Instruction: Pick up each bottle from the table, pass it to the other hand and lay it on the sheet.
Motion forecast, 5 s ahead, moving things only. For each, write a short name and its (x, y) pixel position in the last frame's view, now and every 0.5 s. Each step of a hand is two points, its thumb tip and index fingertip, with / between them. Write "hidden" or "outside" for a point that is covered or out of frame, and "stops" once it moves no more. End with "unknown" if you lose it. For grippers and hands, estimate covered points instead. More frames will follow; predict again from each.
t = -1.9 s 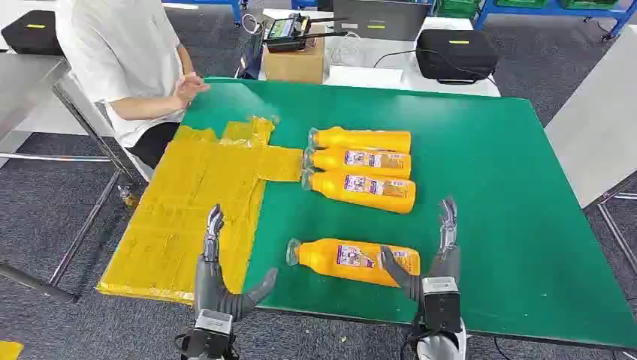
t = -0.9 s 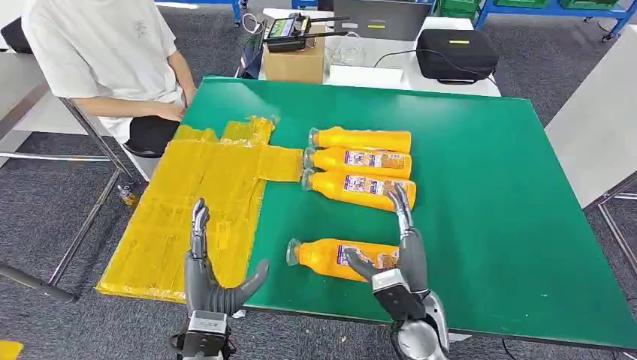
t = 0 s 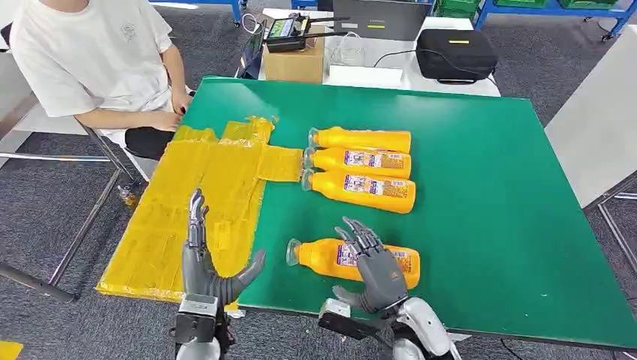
orange juice bottle: (356, 262) (356, 262) (356, 262) (353, 250) (355, 229) (362, 226) (339, 238) (354, 196) (284, 216) (239, 230) (232, 235)
left robot hand: (262, 251)/(198, 189) (253, 253)/(190, 195) (252, 254)/(188, 196) (260, 250)/(200, 191) (277, 246)/(222, 184) (282, 246)/(228, 182) (267, 238)/(217, 191) (289, 267)/(282, 230) (282, 265)/(265, 227) (276, 265)/(254, 224) (272, 270)/(253, 218)
right robot hand: (334, 288)/(336, 228) (359, 286)/(363, 225) (369, 285)/(379, 226) (365, 272)/(372, 218) (366, 254)/(373, 216) (383, 250)/(380, 216) (356, 281)/(358, 234) (348, 243)/(381, 196) (305, 264)/(312, 208) (276, 279)/(264, 216) (268, 284)/(255, 222)
human hand (seated person's right) on the left: (174, 114)/(182, 121) (169, 98)/(187, 104) (173, 102)/(184, 107) (179, 145)/(185, 153) outside outside outside outside outside outside outside
human hand (seated person's left) on the right: (176, 105)/(183, 114) (171, 93)/(170, 107) (177, 97)/(165, 109) (192, 95)/(197, 101) outside outside outside outside outside outside (244, 50)/(248, 30)

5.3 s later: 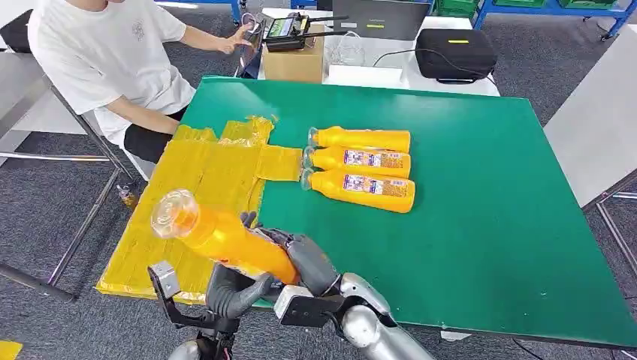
orange juice bottle: (230, 242) (269, 254) (263, 256) (258, 259) (253, 259) (234, 247) (207, 229) (182, 215) (174, 217) (178, 218) (187, 209)
orange juice bottle: (360, 190) (360, 190) (360, 190) (360, 190) (360, 190) (360, 190) (360, 190) (360, 190) (361, 208) (361, 244) (361, 259)
left robot hand: (271, 276)/(253, 213) (256, 259)/(221, 223) (269, 264)/(245, 218) (278, 266)/(262, 216) (271, 259)/(245, 225) (252, 250)/(228, 219) (224, 239)/(211, 204) (200, 232)/(196, 192) (194, 236)/(191, 195) (200, 237)/(198, 191) (197, 233)/(190, 180)
right robot hand: (265, 288)/(255, 229) (291, 294)/(284, 243) (285, 297)/(278, 244) (279, 301)/(271, 245) (276, 312)/(265, 240) (298, 316)/(291, 230) (336, 316)/(339, 218) (365, 314)/(374, 207) (359, 308)/(361, 206) (356, 309)/(358, 205) (353, 304)/(357, 205)
human hand (seated person's right) on the left: outside outside outside outside outside outside outside (205, 76)/(213, 83) (334, 177)/(329, 193) (349, 227)/(342, 244) (325, 221)/(319, 239)
human hand (seated person's left) on the right: (251, 44)/(252, 25) (249, 48)/(250, 29) (245, 53)/(248, 33) (235, 61)/(240, 43) (200, 76)/(208, 76) (186, 84)/(194, 90) (185, 85)/(192, 92) (186, 87)/(192, 94) (193, 89)/(197, 94) outside outside
bystander's hand: outside outside outside outside outside outside outside (605, 197)/(594, 192) (633, 197)/(628, 191) outside outside

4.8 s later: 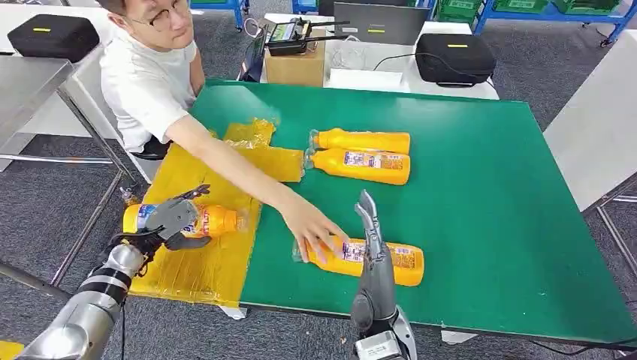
orange juice bottle: (183, 220) (193, 192) (203, 165) (211, 143) stops
orange juice bottle: (361, 259) (361, 259) (361, 259) (361, 258) (362, 253) (362, 249) (362, 247) (361, 245) (355, 235) (348, 226) (342, 222)
left robot hand: (209, 240)/(209, 186) (179, 223)/(161, 170) (150, 206)/(114, 155) (127, 193)/(74, 143) (128, 198)/(66, 146) (129, 203)/(58, 148) (143, 203)/(58, 141) (174, 196)/(73, 121) (190, 191)/(100, 117) (206, 185)/(127, 113) (223, 183)/(154, 112)
right robot hand: (354, 310)/(356, 205) (350, 294)/(358, 205) (347, 278)/(359, 206) (344, 265)/(360, 207) (349, 269)/(358, 211) (354, 272)/(356, 216) (359, 276)/(364, 222) (362, 278)/(381, 229) (362, 269)/(377, 223) (362, 260)/(372, 217) (362, 256)/(368, 215)
human hand (seated person's right) on the left: (348, 238)/(340, 256) (291, 196)/(286, 213) (234, 155)/(232, 170) (188, 120)/(189, 134) (186, 113)/(190, 124) (184, 106)/(191, 114) stops

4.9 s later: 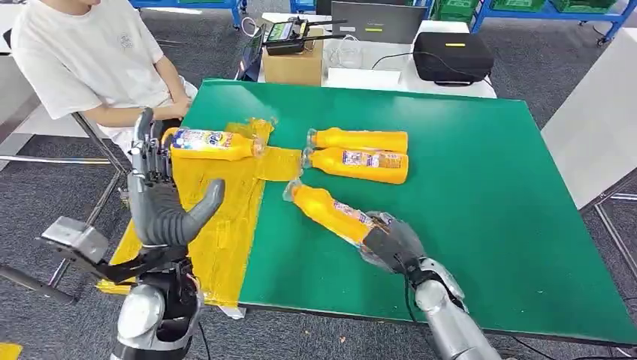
orange juice bottle: (343, 219) (335, 233) (326, 247) (320, 246) (324, 224) (353, 193) (270, 242) (230, 254) (218, 242) (206, 229) (202, 223)
orange juice bottle: (359, 163) (359, 163) (359, 163) (359, 163) (359, 163) (359, 163) (359, 163) (359, 163) (359, 163) (359, 163) (360, 195)
left robot hand: (219, 181)/(148, 109) (238, 192)/(175, 121) (251, 201)/(197, 133) (236, 206)/(181, 148) (191, 207)/(116, 169) (207, 247)/(192, 218) (253, 281)/(238, 214) (264, 285)/(242, 214) (254, 268)/(218, 217) (243, 252)/(194, 220) (227, 246)/(192, 210)
right robot hand: (362, 254)/(368, 213) (359, 267)/(367, 225) (353, 279)/(362, 236) (348, 281)/(357, 237) (348, 268)/(365, 223) (366, 248)/(396, 203) (314, 287)/(322, 230) (298, 303)/(300, 239) (306, 303)/(312, 237) (314, 302)/(324, 235) (334, 296)/(335, 227)
human hand (seated person's right) on the left: (184, 103)/(192, 109) (184, 103)/(191, 109) (183, 103)/(191, 109) (183, 101)/(191, 107) (182, 101)/(190, 107) (182, 100)/(190, 106) (182, 100)/(190, 106) (207, 94)/(212, 102) (248, 85)/(250, 94) (289, 75)/(287, 87) (317, 124)/(311, 137)
human hand (seated person's left) on the right: (179, 101)/(189, 107) (179, 101)/(188, 107) (178, 101)/(188, 107) (178, 99)/(188, 105) (177, 99)/(187, 105) (177, 98)/(187, 104) (177, 98)/(187, 104) (178, 92)/(188, 98) (178, 80)/(189, 86) (179, 69)/(190, 75) outside

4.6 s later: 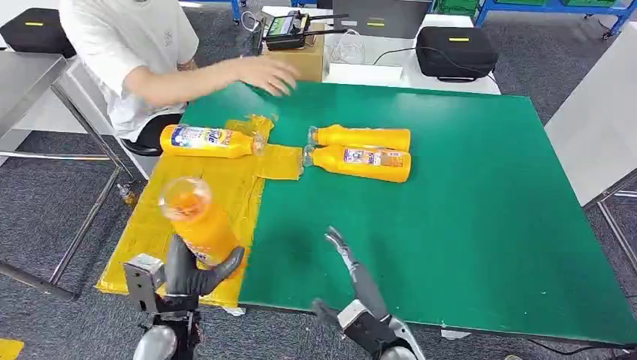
orange juice bottle: (204, 227) (202, 223) (199, 218) (197, 216) (195, 216) (195, 187) (201, 167) stops
orange juice bottle: (359, 163) (360, 203) (360, 243) (361, 260) (362, 261) (363, 258) (366, 249) (366, 251) (366, 250) (365, 245) (354, 236)
left robot hand: (241, 249)/(189, 221) (223, 245)/(193, 207) (205, 242)/(197, 193) (204, 229)/(197, 174) (215, 209)/(194, 150) (128, 176)/(53, 130) (137, 195)/(31, 142) (150, 203)/(45, 144) (163, 207)/(77, 140) (189, 204)/(122, 132) (207, 198)/(146, 126)
right robot hand: (316, 302)/(326, 235) (338, 294)/(337, 225) (361, 286)/(347, 215) (365, 281)/(348, 213) (355, 279)/(343, 218) (335, 269)/(351, 213) (344, 270)/(350, 214) (356, 280)/(355, 224) (382, 281)/(381, 226) (405, 269)/(415, 217) (391, 257)/(394, 206)
human hand (seated person's right) on the left: (298, 73)/(295, 86) (322, 137)/(315, 150) (347, 201)/(334, 214) (285, 210)/(274, 225) (167, 181)/(159, 202) (174, 167)/(172, 181) (172, 129)/(176, 140) (172, 87)/(178, 96) (180, 107)/(188, 113) stops
human hand (seated person's left) on the right: (179, 67)/(190, 73) outside outside outside (187, 97)/(191, 105) (182, 98)/(186, 108) (180, 102)/(185, 112) stops

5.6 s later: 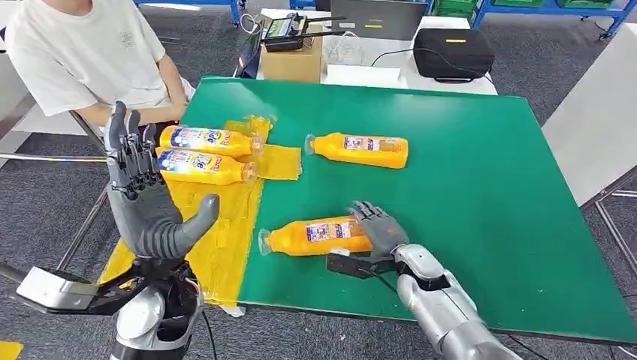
orange juice bottle: (323, 236) (329, 225) (335, 215) (362, 202) (368, 211) (266, 250) (241, 241) (216, 211) (236, 196) (233, 214) (229, 208)
orange juice bottle: (360, 150) (360, 150) (360, 150) (360, 150) (360, 150) (360, 150) (360, 150) (360, 150) (360, 150) (364, 151) (366, 228)
left robot hand: (213, 195)/(151, 125) (229, 200)/(173, 133) (245, 206)/(195, 140) (261, 221)/(219, 160) (281, 268)/(253, 201) (297, 285)/(277, 203) (282, 266)/(262, 202) (258, 226)/(216, 199) (224, 214)/(221, 178) (228, 231)/(231, 191) (230, 232)/(231, 188)
right robot hand: (353, 256)/(349, 208) (351, 255)/(356, 210) (348, 255)/(364, 213) (355, 250)/(386, 217) (352, 260)/(385, 227) (293, 299)/(298, 234) (278, 299)/(283, 232) (271, 292)/(278, 221) (289, 301)/(285, 222) (291, 309)/(280, 226) (305, 301)/(290, 220)
human hand (seated person's right) on the left: (179, 106)/(187, 112) (179, 105)/(187, 111) (178, 104)/(186, 110) (178, 103)/(186, 109) (178, 102)/(186, 108) (178, 102)/(186, 108) (178, 102)/(186, 108) (178, 100)/(186, 107) (253, 61)/(256, 72) (363, 135)/(351, 146) (362, 214)/(348, 231)

